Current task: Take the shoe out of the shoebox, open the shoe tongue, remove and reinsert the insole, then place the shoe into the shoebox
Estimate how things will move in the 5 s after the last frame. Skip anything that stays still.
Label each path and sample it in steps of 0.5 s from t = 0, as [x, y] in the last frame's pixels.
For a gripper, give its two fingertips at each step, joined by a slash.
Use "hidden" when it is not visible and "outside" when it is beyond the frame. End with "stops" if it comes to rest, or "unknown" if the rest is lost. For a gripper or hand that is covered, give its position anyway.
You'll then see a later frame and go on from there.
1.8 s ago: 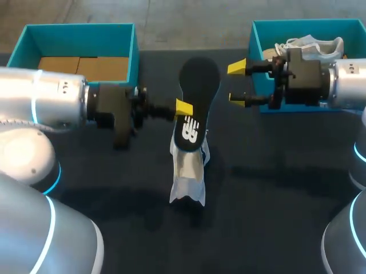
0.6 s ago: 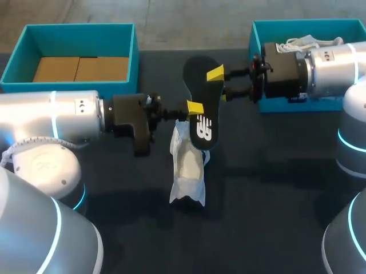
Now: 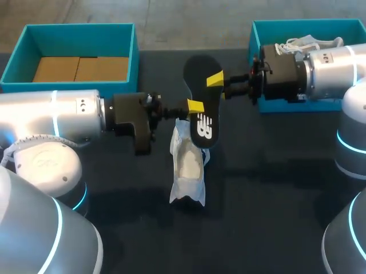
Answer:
black insole with white logo: [204, 100] [203, 96] [204, 104] [202, 111] [198, 115] [196, 115] [193, 115] [192, 114] [192, 113] [192, 113] [195, 112]
robot's left gripper: [203, 108]/[202, 109] [202, 105]/[200, 110] [193, 99]/[181, 115] [187, 93]/[167, 112] [188, 93]/[159, 110] [196, 84]/[161, 96] [208, 72]/[170, 79] [215, 67]/[176, 71] [217, 65]/[178, 69] [211, 65]/[174, 74] [204, 60]/[171, 77]
robot's right gripper: [207, 84]/[208, 90] [207, 87]/[207, 88] [207, 95]/[207, 96] [205, 103]/[205, 104] [200, 106]/[201, 107] [198, 106]/[198, 107] [196, 105]/[197, 106] [194, 103]/[195, 103] [195, 103]/[195, 104] [195, 103]/[196, 103] [198, 103]/[199, 104]

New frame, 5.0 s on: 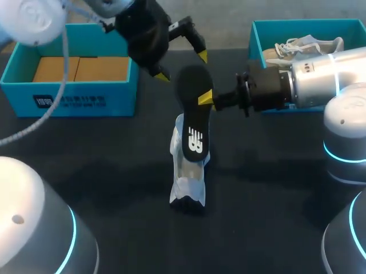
black insole with white logo: [195, 112] [200, 112] [202, 108] [197, 103] [190, 105] [188, 108] [188, 106] [188, 108] [185, 122] [183, 140] [184, 145]
robot's left gripper: [204, 60]/[171, 77] [192, 62]/[166, 82] [183, 71]/[167, 95] [177, 75]/[172, 99] [179, 74]/[181, 97] [187, 79]/[188, 95] [187, 88]/[187, 91] [188, 91]/[188, 92] [186, 103]/[186, 105] [185, 121]/[185, 123] [185, 130]/[185, 132]
robot's right gripper: [198, 103]/[199, 104] [203, 103]/[204, 103] [206, 99]/[206, 99] [202, 92]/[202, 93] [192, 95]/[192, 96] [191, 99]/[191, 100] [191, 97]/[191, 98] [193, 95]/[193, 101] [205, 89]/[210, 113] [219, 97]/[227, 121] [225, 106]/[235, 129]

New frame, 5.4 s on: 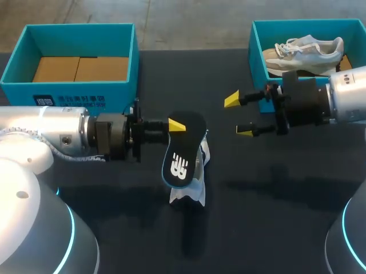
black insole with white logo: [184, 148] [183, 149] [177, 149] [168, 145] [168, 143] [168, 147] [169, 153] [168, 158] [165, 162] [168, 164] [170, 163]
robot's left gripper: [185, 130]/[185, 132] [185, 130]/[185, 132] [181, 138]/[181, 140] [173, 137]/[174, 139] [176, 137]/[176, 139] [177, 142]/[177, 144] [178, 149]/[178, 152] [177, 154]/[177, 156] [173, 158]/[173, 160] [175, 161]/[175, 163] [177, 159]/[177, 161]
robot's right gripper: [225, 106]/[236, 129] [225, 106]/[236, 129] [229, 123]/[242, 139] [221, 151]/[237, 155] [219, 153]/[236, 157] [217, 162]/[235, 156] [216, 162]/[232, 155] [216, 161]/[232, 154] [219, 173]/[232, 160] [218, 178]/[230, 165] [215, 180]/[227, 166]

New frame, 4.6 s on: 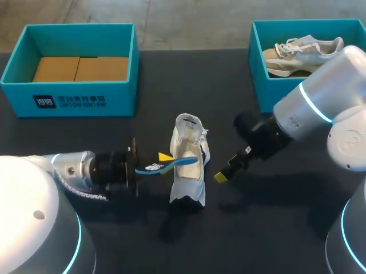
black insole with white logo: [168, 165] [171, 162] [174, 162] [177, 162] [180, 163] [183, 163] [185, 164] [187, 164] stops
robot's left gripper: [175, 161]/[175, 163] [178, 159]/[178, 161] [181, 158]/[181, 160] [183, 158]/[183, 160] [185, 160]/[185, 161] [186, 159]/[186, 161] [187, 161]/[187, 162] [187, 162]/[187, 163] [188, 160]/[188, 162] [189, 156]/[188, 165] [187, 162]/[187, 164]

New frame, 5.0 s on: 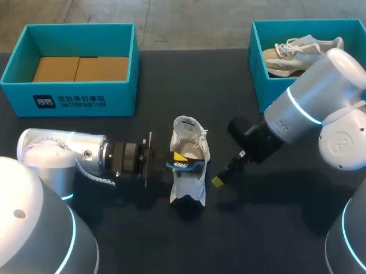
black insole with white logo: [188, 163] [189, 161] [189, 159] [188, 161] [189, 157] [189, 154] stops
robot's left gripper: [187, 162]/[187, 164] [188, 161]/[188, 163] [190, 157]/[189, 164] [191, 157]/[189, 168] [191, 163]/[191, 165] [194, 160]/[193, 164] [193, 153]/[191, 168] [193, 164]/[193, 166] [196, 159]/[195, 163] [193, 151]/[191, 167] [190, 163]/[189, 165]
robot's right gripper: [216, 184]/[228, 171] [214, 183]/[227, 168] [208, 177]/[220, 161] [208, 176]/[221, 160] [214, 179]/[227, 163] [216, 181]/[229, 164] [216, 180]/[229, 164] [217, 180]/[230, 164] [216, 182]/[229, 166] [216, 181]/[228, 165] [214, 179]/[226, 162]

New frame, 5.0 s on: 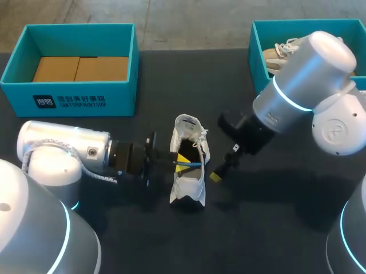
robot's left gripper: [190, 163]/[189, 165] [192, 163]/[192, 165] [192, 155]/[190, 168] [189, 165]/[189, 167] [191, 165]/[191, 166] [190, 165]/[190, 167] [193, 152]/[190, 167] [190, 165]/[190, 167] [189, 152]/[186, 167] [186, 150]/[182, 166] [184, 154]/[184, 154]
robot's right gripper: [214, 179]/[226, 162] [210, 179]/[221, 161] [210, 178]/[221, 159] [208, 184]/[220, 160] [210, 184]/[222, 159] [210, 185]/[222, 160] [208, 185]/[220, 160] [208, 185]/[220, 161] [208, 185]/[220, 162] [208, 184]/[221, 160] [213, 179]/[225, 156]

